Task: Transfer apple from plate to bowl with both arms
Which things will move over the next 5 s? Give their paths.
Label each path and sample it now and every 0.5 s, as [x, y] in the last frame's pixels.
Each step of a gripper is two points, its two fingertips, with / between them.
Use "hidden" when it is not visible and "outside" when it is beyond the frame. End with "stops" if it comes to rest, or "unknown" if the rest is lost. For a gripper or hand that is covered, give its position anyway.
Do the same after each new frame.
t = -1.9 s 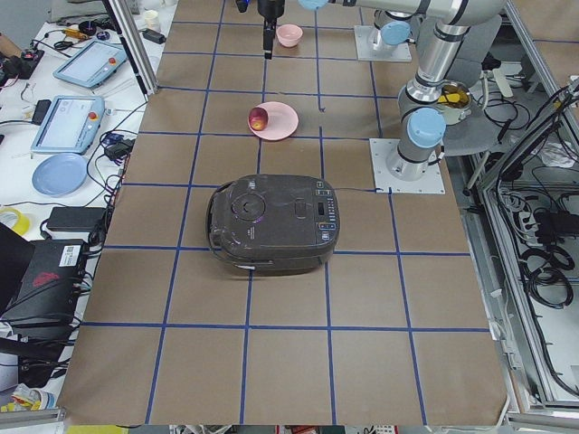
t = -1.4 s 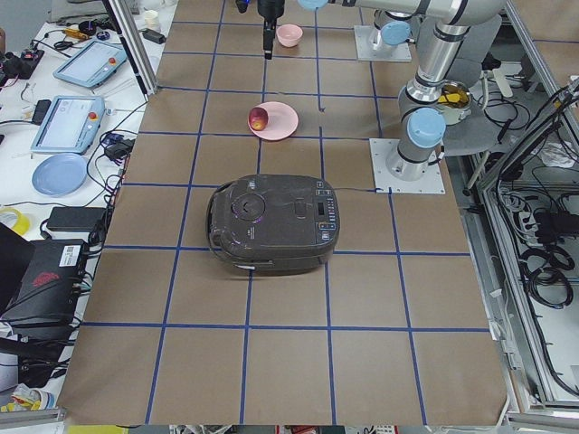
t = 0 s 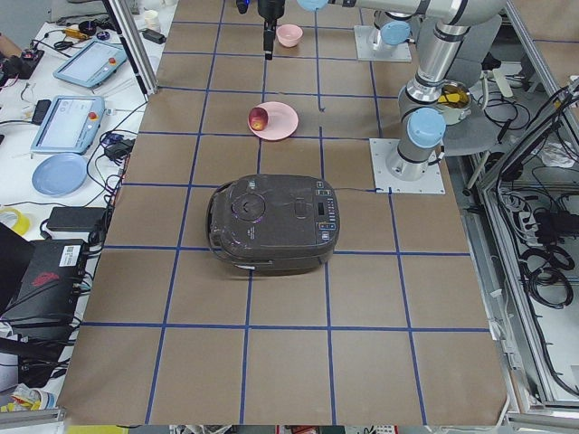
robot's left gripper: [268, 61]/[271, 44] [268, 61]/[271, 44] [268, 61]/[270, 44] [262, 70]/[264, 53] [248, 88]/[249, 72] [242, 107]/[243, 91] [247, 120]/[248, 104] [252, 125]/[253, 109] [255, 128]/[256, 112] [258, 130]/[259, 115] [259, 127]/[260, 115]
robot's right gripper: outside outside outside outside [276, 4]/outside [285, 24]/[284, 15] [291, 36]/[289, 26] [290, 38]/[289, 32] [287, 33]/[287, 32] [282, 39]/[282, 38] [283, 55]/[283, 55]

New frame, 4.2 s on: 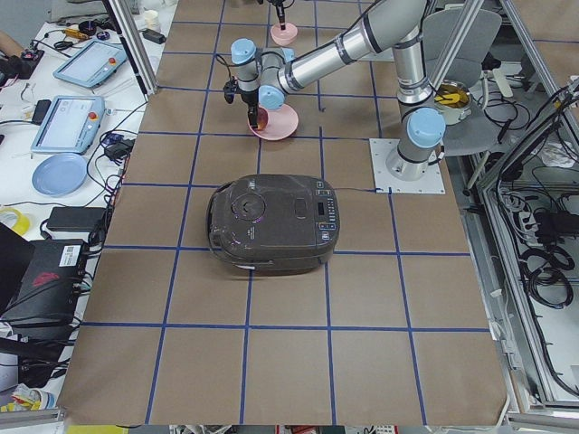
red apple: [258, 118] [258, 117] [259, 114] [262, 99] [264, 83] [267, 68] [273, 61] [280, 54] [282, 56] [283, 59] [285, 62]
pink bowl: [284, 33] hidden hidden hidden hidden [286, 66] stops
robot's left gripper: [256, 129]/[256, 112] [259, 130]/[260, 117] [257, 126]/[259, 113] [255, 119]/[257, 106] [258, 105]/[259, 93] [267, 80]/[266, 67] [279, 65]/[277, 53] [283, 64]/[281, 53] [282, 68]/[280, 57] stops
robot's right gripper: [285, 32]/[285, 32] [282, 44]/[282, 44] [284, 58]/[284, 58] [287, 63]/[287, 63] [283, 56]/[282, 49] [272, 15]/[272, 5] outside outside outside stops

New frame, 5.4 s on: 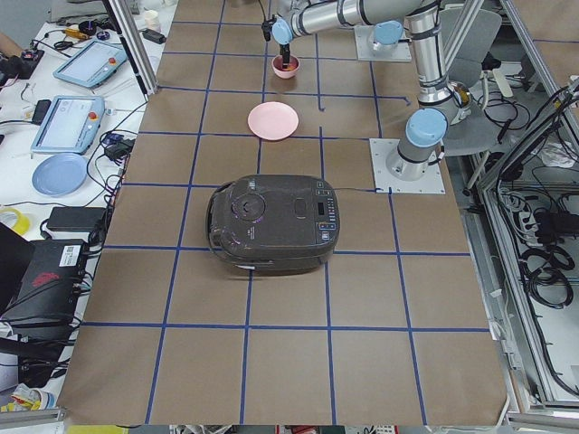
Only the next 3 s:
robot's left gripper: [285, 70]/[283, 59] [281, 63]/[281, 49] [273, 57]/[274, 42] [265, 64]/[267, 47] [260, 71]/[262, 54] stops

